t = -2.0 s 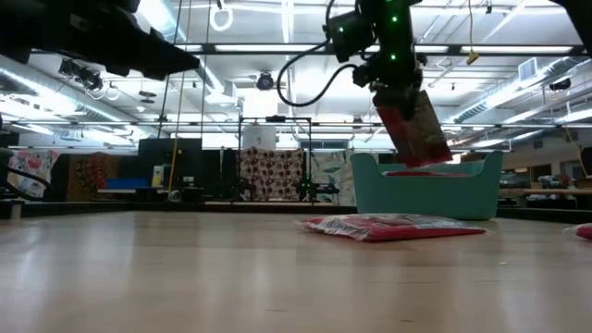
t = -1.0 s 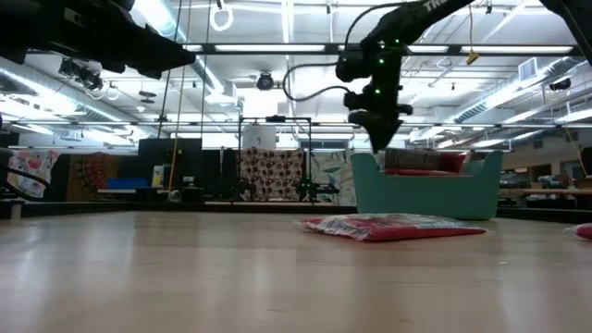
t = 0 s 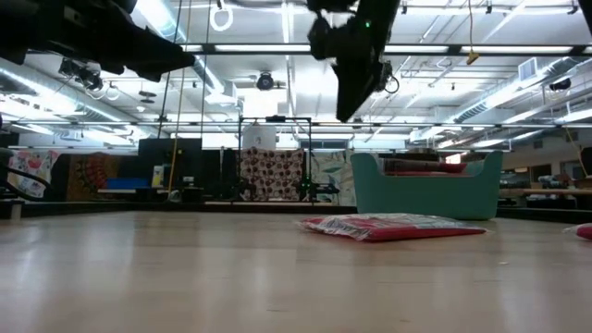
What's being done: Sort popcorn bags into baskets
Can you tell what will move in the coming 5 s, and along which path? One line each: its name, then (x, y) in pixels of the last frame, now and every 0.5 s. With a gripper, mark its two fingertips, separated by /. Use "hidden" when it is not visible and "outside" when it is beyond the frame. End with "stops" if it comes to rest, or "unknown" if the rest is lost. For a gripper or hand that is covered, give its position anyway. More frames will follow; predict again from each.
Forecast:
red popcorn bag: (391, 227) (391, 227) (391, 227) (379, 225) (361, 222) (357, 221) (357, 221) (357, 221) (353, 220) (359, 198) (362, 191)
robot's left gripper: (194, 59)/(185, 52) (196, 53)/(187, 44) (204, 8)/outside (244, 81)/(239, 74) (251, 117)/(247, 114) (268, 157)/(265, 156) (331, 184)/(329, 195) (332, 223)/(329, 242) (311, 233)/(311, 233) (318, 167)/(318, 167) (319, 165)/(319, 165)
robot's right gripper: (340, 120)/(344, 122) (319, 84)/(321, 92) (370, 130)/(360, 136) (414, 215)/(406, 208) (343, 198)/(345, 191) (384, 173)/(385, 165) (432, 151)/(433, 142) (435, 141)/(437, 133) (414, 130)/(417, 124) (378, 135)/(381, 129) (373, 172)/(376, 164)

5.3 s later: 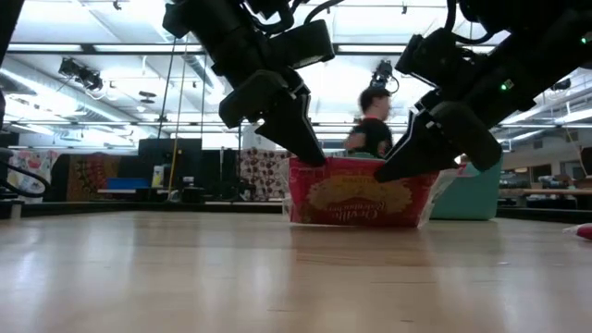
red popcorn bag: (363, 191) (362, 190) (379, 95) (388, 72) (401, 123) (418, 154) (426, 163) stops
robot's left gripper: (323, 162)/(323, 162) (314, 148)/(312, 155) (278, 127)/(276, 128) (248, 119)/(244, 118) (227, 77)/(218, 72) (197, 48)/(184, 39) (195, 47)/(181, 38) (199, 38)/(187, 28) outside outside outside
robot's right gripper: (376, 178)/(377, 172) (376, 173)/(376, 172) (396, 84)/(397, 82) (404, 58)/(404, 56) (407, 107)/(407, 105) (427, 141)/(428, 136) (421, 117)/(424, 119) (467, 64)/(467, 82) outside outside outside

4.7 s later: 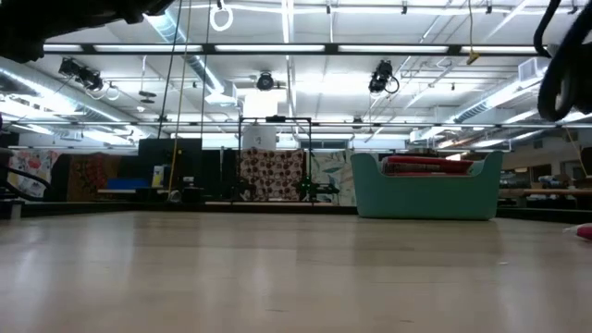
red popcorn bag: (586, 231) (579, 231) (412, 224) (408, 223) (405, 223) (362, 223) (348, 223) (299, 227) (288, 228) (272, 227) (266, 225)
robot's left gripper: outside outside outside (222, 13)/(217, 9) (283, 126)/(282, 125) (264, 167)/(256, 169) (259, 175)/(248, 180) (259, 202)/(240, 217) (247, 209)/(220, 231) (262, 205)/(239, 228) (253, 216)/(240, 228)
robot's right gripper: outside outside (431, 183)/(434, 182) (482, 189)/(483, 186) (481, 212)/(482, 208) (413, 225)/(412, 223) (376, 193)/(377, 191) (336, 232)/(337, 231) (326, 204)/(327, 204) (324, 226)/(325, 225) (307, 225)/(308, 224)

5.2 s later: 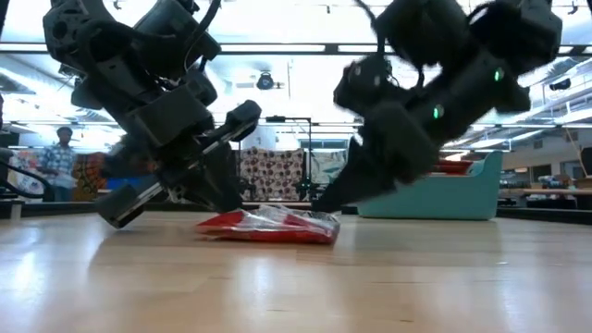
red popcorn bag: (268, 225) (272, 188) (274, 157) (288, 129) (315, 91) (353, 59) (393, 82) (411, 115) (417, 133) (423, 152) (424, 155)
robot's left gripper: (247, 220)/(245, 222) (249, 188)/(248, 188) (244, 145)/(244, 145) (257, 124)/(257, 124) (264, 113)/(262, 113) (241, 55)/(234, 51) (226, 67)/(218, 62) (231, 58)/(223, 52) (231, 58)/(223, 53) (215, 60)/(205, 54) (174, 32)/(166, 22)
robot's right gripper: (312, 212)/(313, 212) (327, 155)/(326, 154) (332, 146)/(331, 136) (326, 147)/(329, 140) (322, 131)/(324, 129) (374, 36)/(376, 35) (408, 89)/(409, 87) (423, 136)/(424, 134) (420, 160)/(421, 153) (411, 108)/(417, 105) (400, 111)/(407, 115)

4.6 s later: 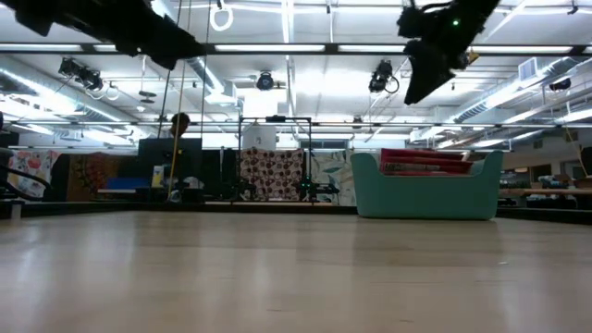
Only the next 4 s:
robot's left gripper: (207, 54)/(198, 46) (168, 32)/(160, 22) (146, 27)/(138, 16) (147, 35)/(140, 24) stops
robot's right gripper: (408, 105)/(414, 103) (402, 112)/(409, 116) (417, 99)/(420, 112) (433, 95)/(432, 111) stops

